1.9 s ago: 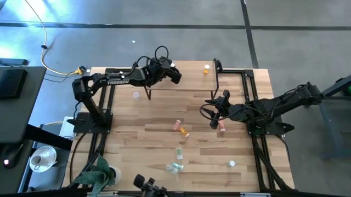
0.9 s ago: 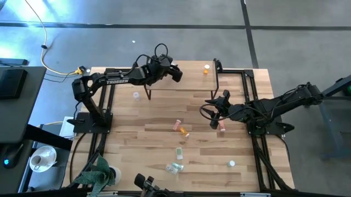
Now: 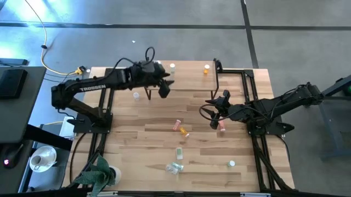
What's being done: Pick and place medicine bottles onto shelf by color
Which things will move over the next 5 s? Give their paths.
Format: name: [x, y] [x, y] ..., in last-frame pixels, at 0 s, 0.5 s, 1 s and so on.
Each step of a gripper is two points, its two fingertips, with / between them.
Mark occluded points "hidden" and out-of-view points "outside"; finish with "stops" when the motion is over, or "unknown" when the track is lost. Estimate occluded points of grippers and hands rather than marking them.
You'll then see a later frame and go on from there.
robot's left gripper: [170, 75]/[173, 81] [173, 99]/[175, 106] [169, 122]/[169, 129] [164, 129]/[164, 137] [163, 130]/[163, 138] [164, 126]/[164, 133] [164, 123]/[165, 130] stops
robot's right gripper: [202, 108]/[205, 102] [202, 110]/[204, 103] [202, 110]/[205, 104] [196, 118]/[198, 111] [193, 124]/[194, 117] [189, 128]/[189, 120] [185, 129]/[183, 121] [184, 144]/[181, 136] [185, 155]/[179, 151] [183, 157]/[176, 155] [183, 156]/[176, 154]

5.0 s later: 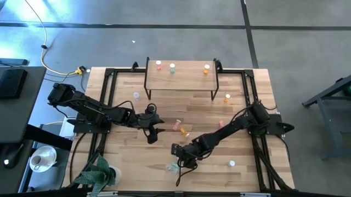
white bottle with green label: hidden hidden hidden [175, 130] [178, 114] [176, 108] [173, 112] [171, 116] stops
robot's left gripper: [164, 123]/[165, 130] [164, 123]/[165, 130] [164, 123]/[165, 130] [164, 123]/[165, 130] [170, 120]/[170, 128] [175, 112]/[176, 121] [175, 114]/[176, 122] [175, 114]/[176, 122] [175, 115]/[176, 121] [175, 114]/[176, 119] [172, 116]/[173, 122]
robot's right gripper: [183, 156]/[176, 154] [181, 155]/[177, 154] [178, 150]/[175, 148] [174, 137]/[172, 133] [178, 113]/[178, 107] [177, 108]/[176, 103] [172, 117]/[172, 111] [170, 120]/[170, 114] [169, 121]/[168, 115] [169, 121]/[169, 112] [180, 105]/[180, 96]

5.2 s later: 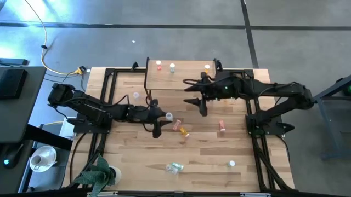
white bottle with green label: [169, 117] [169, 117] [169, 117] [169, 117] [169, 116] [171, 114] [172, 113] [185, 92] [199, 67] [193, 65] [190, 65]
robot's right gripper: [184, 100]/[185, 91] [179, 119]/[178, 110] [169, 121]/[168, 112] [168, 119]/[167, 110] [168, 119]/[167, 111] [168, 118]/[168, 113] [169, 116]/[169, 111] [182, 91]/[183, 86] [198, 69]/[200, 63] [189, 66]/[193, 61] [186, 65]/[190, 62]

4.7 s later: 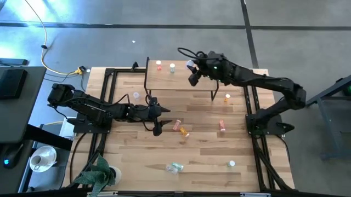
robot's right gripper: [187, 65]/[191, 61] [187, 67]/[190, 64] [187, 68]/[190, 65] [187, 69]/[191, 66] [187, 70]/[191, 67] [187, 70]/[192, 66] [188, 68]/[193, 63] [195, 85]/[198, 79] [204, 106]/[207, 99] [213, 106]/[216, 99] [215, 111]/[219, 105]

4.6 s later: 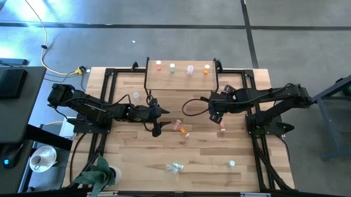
pink bottle with white cap: [222, 126] hidden hidden hidden hidden hidden hidden [194, 119] [188, 121] [182, 121] [179, 121]
robot's left gripper: [170, 113]/[171, 122] [170, 113]/[171, 122] [170, 113]/[171, 122] [170, 113]/[171, 122] [170, 113]/[171, 122] [170, 113]/[171, 122] [170, 115]/[171, 124] [170, 115]/[171, 124] [170, 116]/[172, 123] [171, 117]/[172, 125] [173, 121]/[175, 128]
robot's right gripper: [213, 107]/[217, 100] [217, 113]/[221, 107] [221, 121]/[226, 116] [221, 126]/[226, 122] [220, 127]/[225, 124] [219, 128]/[221, 126] [201, 133]/[202, 130] [191, 126]/[191, 123] [189, 120]/[188, 117] [181, 121]/[180, 119] [178, 120]/[176, 119]

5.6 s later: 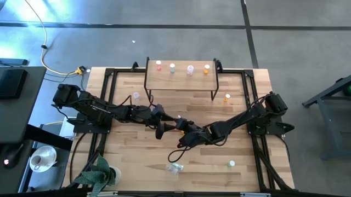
pink bottle with white cap: [178, 120] [178, 120] [178, 119] [179, 115] [178, 106] [170, 100] [161, 100] [161, 102] [161, 104] stops
robot's left gripper: [175, 120]/[176, 127] [175, 121]/[176, 126] [175, 121]/[176, 124] [176, 114]/[176, 116] [175, 106]/[176, 109] [166, 100]/[166, 103] [160, 101]/[161, 104] [161, 103]/[161, 106] [161, 104]/[161, 108] stops
robot's right gripper: [176, 120]/[175, 120] [176, 120]/[174, 119] [176, 120]/[174, 119] [177, 120]/[174, 118] [174, 111]/[173, 108] [174, 93]/[177, 86] [165, 89]/[167, 82] [163, 97]/[163, 90] [163, 104]/[163, 96] [163, 106]/[163, 98] [162, 107]/[161, 100]

